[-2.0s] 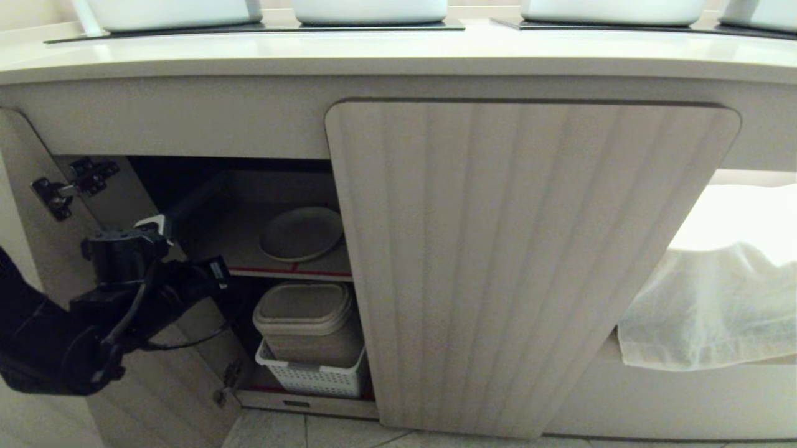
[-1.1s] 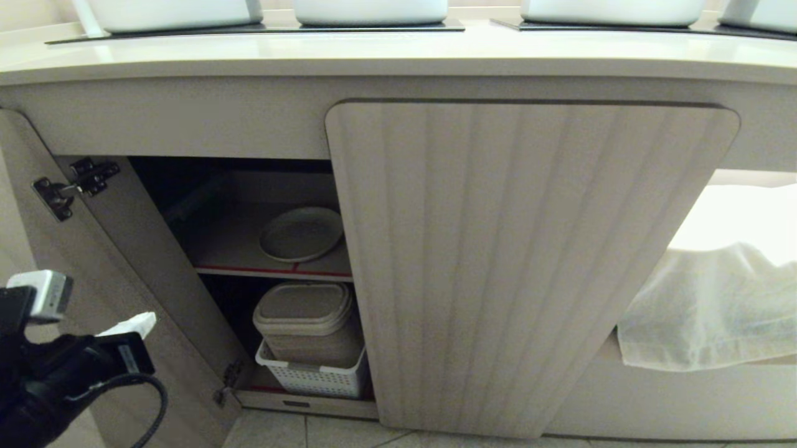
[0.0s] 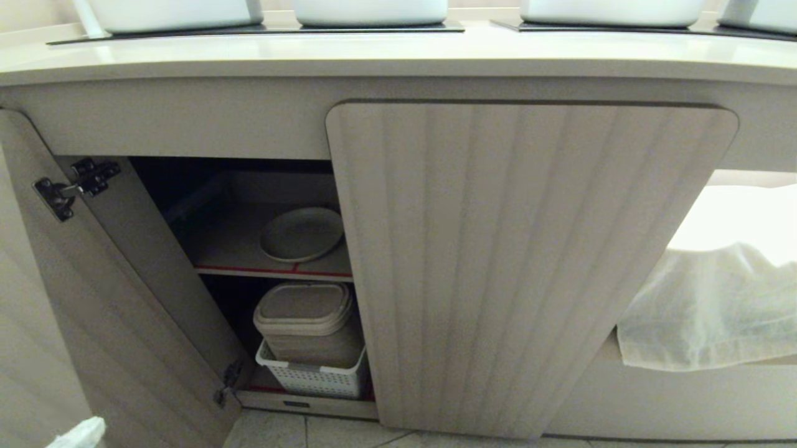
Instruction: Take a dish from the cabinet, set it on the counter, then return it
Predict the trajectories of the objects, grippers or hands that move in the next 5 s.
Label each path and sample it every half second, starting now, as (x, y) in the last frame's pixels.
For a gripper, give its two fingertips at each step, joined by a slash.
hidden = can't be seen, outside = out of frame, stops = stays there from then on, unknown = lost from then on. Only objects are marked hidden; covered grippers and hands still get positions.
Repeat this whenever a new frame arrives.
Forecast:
robot's left gripper: (88, 420)/(91, 419) outside outside stops

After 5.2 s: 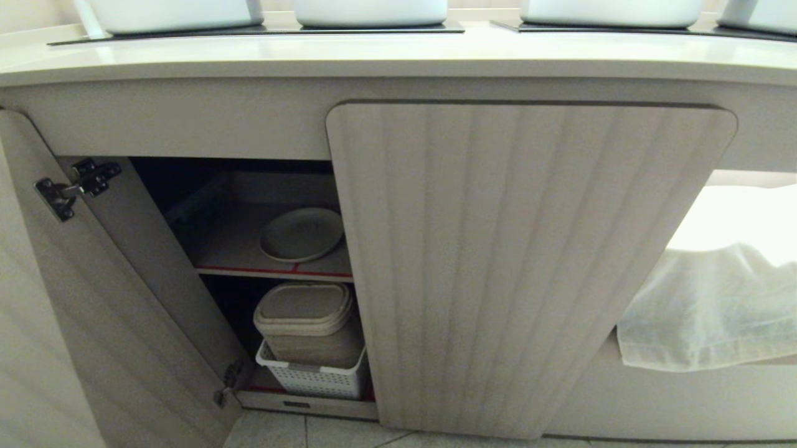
ribbed beige cabinet door: (60, 329) (74, 308) (99, 277) (129, 244) (147, 229) stops

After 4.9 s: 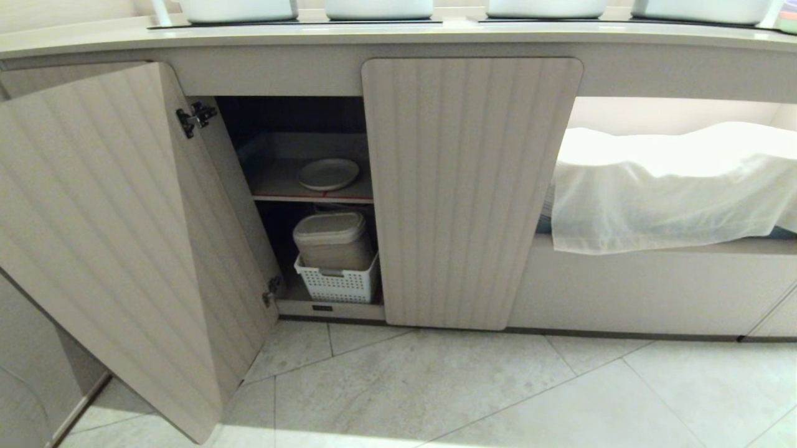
ribbed beige cabinet door: (147, 229) (147, 229) (147, 229) (147, 229) (147, 229) (147, 229) (147, 229) (158, 229) (177, 228) (218, 229) (267, 229)

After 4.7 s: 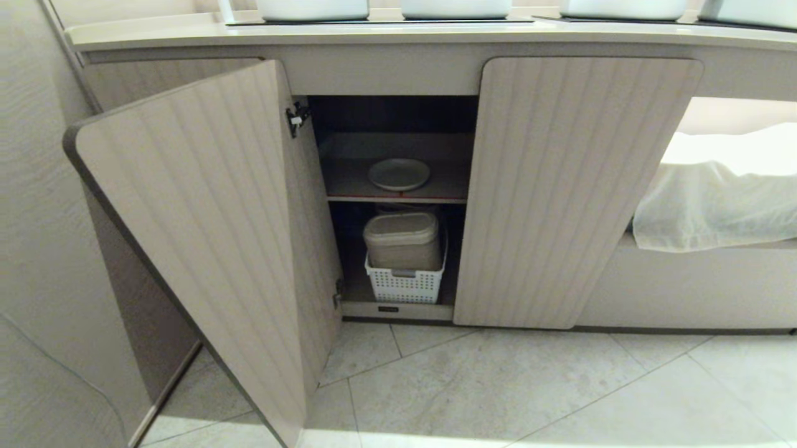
ribbed beige cabinet door: (232, 229) (275, 229) stops
robot's left gripper: outside outside outside outside outside outside outside outside outside outside (3, 234)/(6, 233)

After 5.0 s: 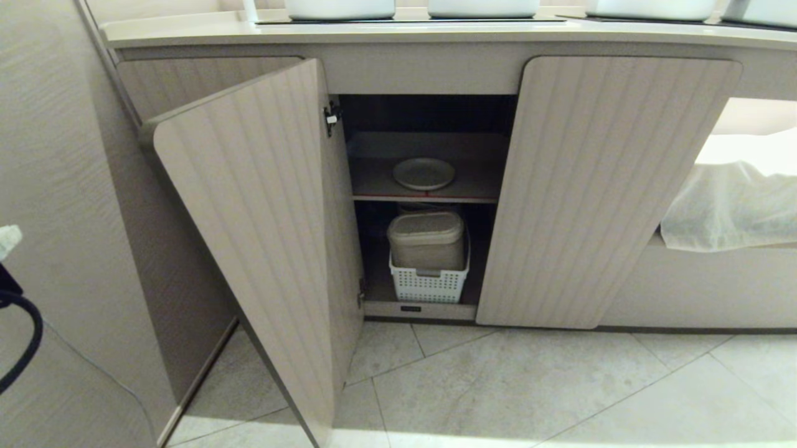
ribbed beige cabinet door: (276, 229) (276, 229) (276, 229) (276, 229) (276, 229) (276, 229) (280, 229) (296, 229) (318, 229) (343, 229) (366, 227)
robot's left gripper: (3, 234)/(6, 233) (40, 218)/(43, 217) (81, 203)/(83, 202) (150, 192)/(152, 192) (178, 190)/(180, 189) (196, 192)/(197, 191) (217, 194)/(218, 193) (251, 197)/(251, 196) (285, 192)/(286, 191) (318, 183)/(319, 183) (341, 178)/(342, 177)

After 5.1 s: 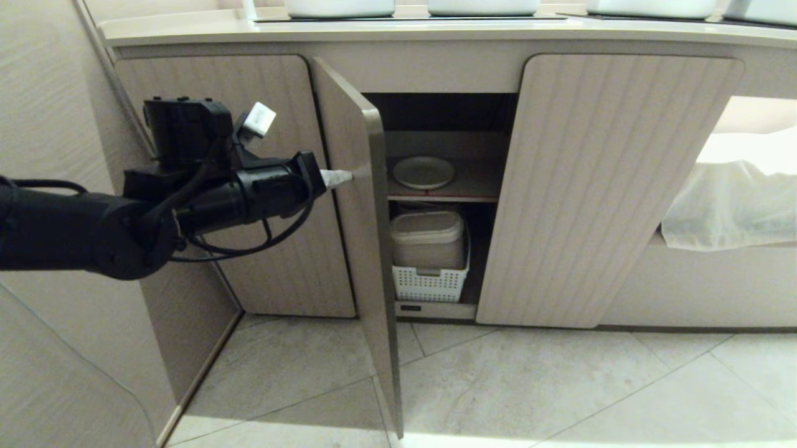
ribbed beige cabinet door: (369, 227) (379, 222) (397, 214) (409, 209) (413, 203) (417, 198) (419, 194) (420, 189) (419, 186) (418, 183) (416, 180)
robot's left gripper: (343, 176)/(344, 175) (356, 171)/(357, 171) (378, 166)/(379, 166) (391, 156)/(392, 155) (403, 147)/(404, 146) (417, 149)/(418, 148) (416, 159)/(417, 159) (405, 159)/(407, 159) (376, 154)/(378, 154) (315, 167)/(316, 167) (208, 199)/(210, 200)

